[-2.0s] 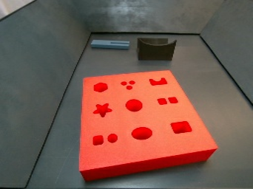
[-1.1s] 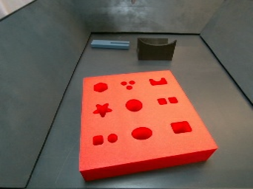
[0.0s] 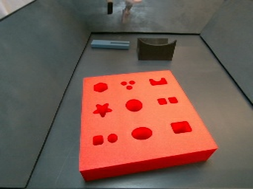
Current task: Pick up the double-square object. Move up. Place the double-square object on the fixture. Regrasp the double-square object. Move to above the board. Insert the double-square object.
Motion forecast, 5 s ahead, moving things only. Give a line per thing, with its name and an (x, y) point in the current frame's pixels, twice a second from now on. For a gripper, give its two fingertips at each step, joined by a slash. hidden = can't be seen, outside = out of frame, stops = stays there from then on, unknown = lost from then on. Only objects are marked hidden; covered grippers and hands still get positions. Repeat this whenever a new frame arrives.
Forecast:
gripper: (125, 22)/(112, 15) (122, 32)/(114, 24) (112, 38)/(110, 29) (108, 41)/(109, 32) (109, 42)/(112, 33) (107, 45)/(111, 37) (107, 48)/(110, 39) (110, 51)/(113, 41) (111, 48)/(113, 44) stops

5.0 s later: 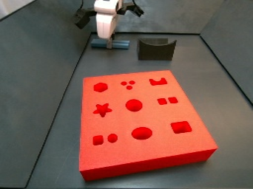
blue double-square peg: (110, 44) (110, 34) (110, 24) (109, 11) (107, 2) (117, 2) (131, 4) (140, 4) (151, 3) (161, 5) (160, 15)
gripper: (110, 47)/(112, 43) (110, 38)/(112, 34) (110, 27)/(112, 24) (110, 15)/(112, 12) (109, 0)/outside (120, 4)/(118, 1) (136, 6)/(129, 4) (147, 7)/(137, 5) (160, 4)/(148, 6) (169, 4)/(156, 6) (168, 5)/(156, 6)

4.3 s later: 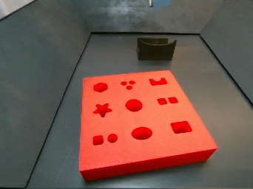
blue double-square peg: (161, 1) (160, 11) (159, 21) (158, 30) (158, 34) (158, 38) (158, 41) stops
gripper: (166, 4)/(154, 7) (168, 4)/(156, 6) (165, 12)/(153, 12) (163, 33)/(152, 32) (163, 45)/(153, 44) (171, 43)/(147, 42) (175, 24)/(149, 23) (181, 9)/(153, 7) outside outside outside

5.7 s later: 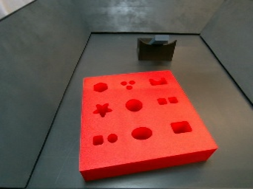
blue double-square peg: (158, 41) (158, 41) (158, 41) hidden hidden hidden (162, 22) (166, 2) hidden hidden (135, 1)
gripper: outside outside outside (176, 14)/(149, 12) (173, 33)/(147, 33) (165, 43)/(154, 43) (169, 26)/(157, 26) (174, 2)/(161, 1) outside outside outside

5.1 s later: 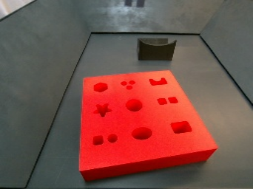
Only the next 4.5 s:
blue double-square peg: (135, 1) (127, 2) (139, 6) (162, 21) (178, 43) (181, 60) (183, 65) (180, 67) (178, 69) (175, 72)
gripper: outside outside outside outside (194, 25)/(172, 27) (193, 50)/(174, 52) (195, 55)/(175, 57) (193, 58)/(173, 59) (192, 58)/(173, 60) (184, 68)/(165, 70)

